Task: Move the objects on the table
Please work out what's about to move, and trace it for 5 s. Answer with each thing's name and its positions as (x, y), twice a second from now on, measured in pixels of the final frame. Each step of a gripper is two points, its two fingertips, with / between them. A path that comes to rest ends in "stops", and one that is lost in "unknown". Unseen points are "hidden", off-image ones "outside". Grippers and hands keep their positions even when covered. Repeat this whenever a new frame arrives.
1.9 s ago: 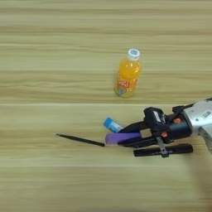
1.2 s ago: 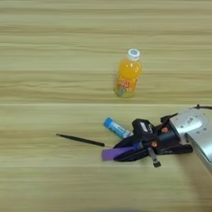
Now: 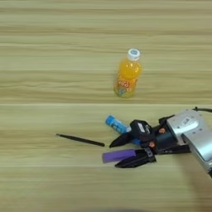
blue glue stick: (124, 130) (125, 129) (126, 127) (127, 126) (128, 125) (130, 121) (133, 118) (135, 114) (138, 107) (138, 105) (138, 105)
black robot gripper: (109, 147)/(115, 166) (113, 130)/(115, 154) (118, 114)/(116, 142) (120, 109)/(116, 138) (122, 107)/(117, 135) (126, 103)/(120, 130) (133, 99)/(125, 125) (137, 93)/(128, 118) (140, 89)/(129, 112) (141, 86)/(129, 108) (141, 87)/(130, 110)

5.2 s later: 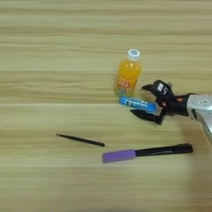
thick black marker: (163, 151) (163, 151) (163, 151) (163, 151) (163, 151) (163, 151) (162, 146) (161, 142) (163, 134) (165, 126) (165, 124)
black robot gripper: (141, 88)/(130, 110) (143, 93)/(133, 117) (150, 98)/(144, 126) (156, 102)/(155, 135) (161, 109)/(163, 145) (157, 125)/(161, 160) (157, 119)/(158, 152) (157, 113)/(155, 145) (161, 106)/(156, 136) (165, 98)/(158, 127) (164, 93)/(157, 123)

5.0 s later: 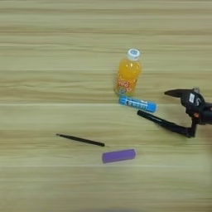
thin black pen: (81, 140) (81, 140) (81, 140) (81, 140) (81, 140) (81, 140) (81, 140) (81, 139) (81, 137) (81, 135) (82, 132)
black robot gripper: (164, 93)/(157, 123) (160, 87)/(154, 118) (144, 96)/(143, 130) (123, 103)/(123, 137) (103, 105)/(103, 140) (88, 106)/(85, 142) (81, 114)/(78, 149) (78, 120)/(76, 151) (78, 124)/(76, 144) (77, 128)/(76, 138) (78, 129)/(77, 132)

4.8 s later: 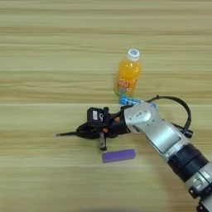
thin black pen: (80, 133) (85, 130) (97, 117) (106, 113) (111, 112) (116, 108) stops
black robot gripper: (76, 130)/(76, 133) (80, 127)/(79, 130) (92, 113)/(91, 116) (101, 110)/(100, 113) (107, 109)/(106, 112) (112, 105)/(111, 108) (114, 102)/(111, 112) (115, 107)/(111, 125) (116, 96)/(111, 125) (116, 91)/(116, 126) (116, 111)/(119, 141)

